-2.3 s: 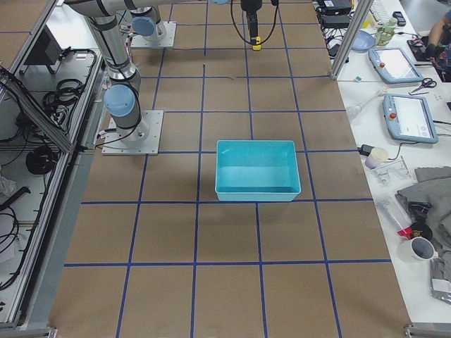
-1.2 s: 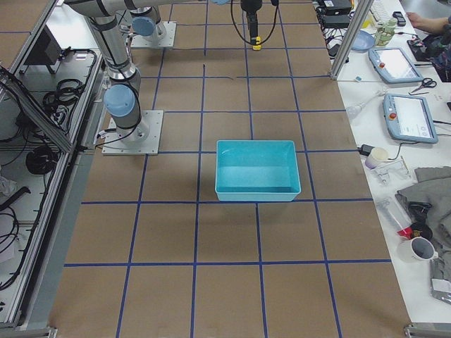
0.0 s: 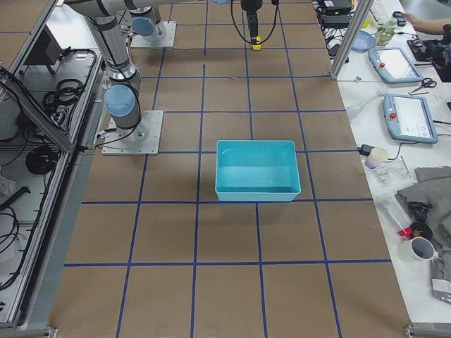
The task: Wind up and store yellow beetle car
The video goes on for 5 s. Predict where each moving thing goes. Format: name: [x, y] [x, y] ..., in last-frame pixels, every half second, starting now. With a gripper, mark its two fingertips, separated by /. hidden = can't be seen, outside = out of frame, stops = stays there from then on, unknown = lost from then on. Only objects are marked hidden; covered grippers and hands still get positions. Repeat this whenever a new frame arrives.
robot's left gripper: outside outside outside outside outside/[234, 3] [252, 8]/[239, 13] [264, 23]/[249, 25] [268, 33]/[253, 34] [268, 38]/[253, 39] [265, 40]/[251, 41] [263, 41]/[250, 41]

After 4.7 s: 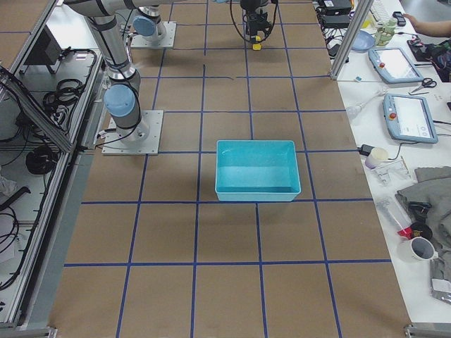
yellow beetle toy car: [256, 44] [257, 43] [257, 42] [257, 38] [257, 32] hidden hidden [255, 30] [255, 44] [255, 65] [256, 79]
robot's left gripper: [264, 40]/[251, 41] [262, 41]/[251, 41] [260, 41]/[254, 41] [260, 35]/[254, 35] [259, 29]/[253, 29] [257, 26]/[251, 26] [258, 23]/[251, 23] [261, 19]/[249, 20] stops

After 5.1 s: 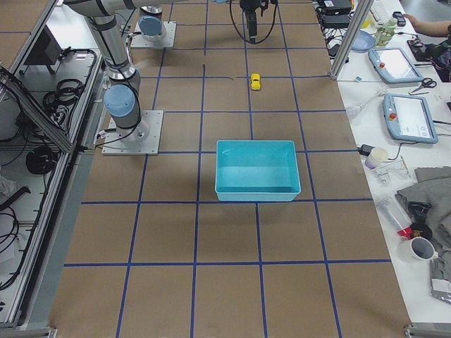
yellow beetle toy car: [256, 82] [256, 82] [256, 82] [256, 82] [256, 82] [256, 81] [257, 81] [261, 82] [268, 97] [268, 133] [263, 149]
robot's left gripper: [261, 18]/[248, 19] [256, 9]/[243, 12] outside/[243, 5] outside/[243, 4] outside/[242, 1] outside stops
robot's right gripper: [250, 29]/[253, 42] [250, 35]/[254, 49] [254, 50]/[264, 63] [256, 61]/[272, 68] [252, 74]/[268, 75] [248, 80]/[264, 80] [250, 80]/[258, 80] [256, 78]/[264, 78] [265, 92]/[276, 92] [264, 131]/[275, 132] [252, 161]/[263, 162]

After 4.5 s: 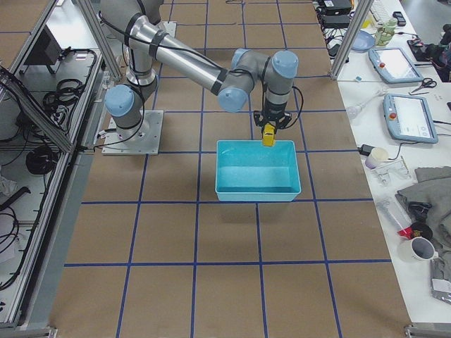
yellow beetle toy car: [268, 135] [262, 150] [256, 164] [252, 175] stops
robot's right gripper: [263, 134]/[274, 134] [251, 163]/[262, 163] [247, 171]/[258, 170] [246, 162]/[267, 160] [252, 122]/[275, 121] [246, 69]/[268, 73] [238, 38]/[254, 45] [240, 31]/[248, 44] [238, 31]/[240, 45] stops

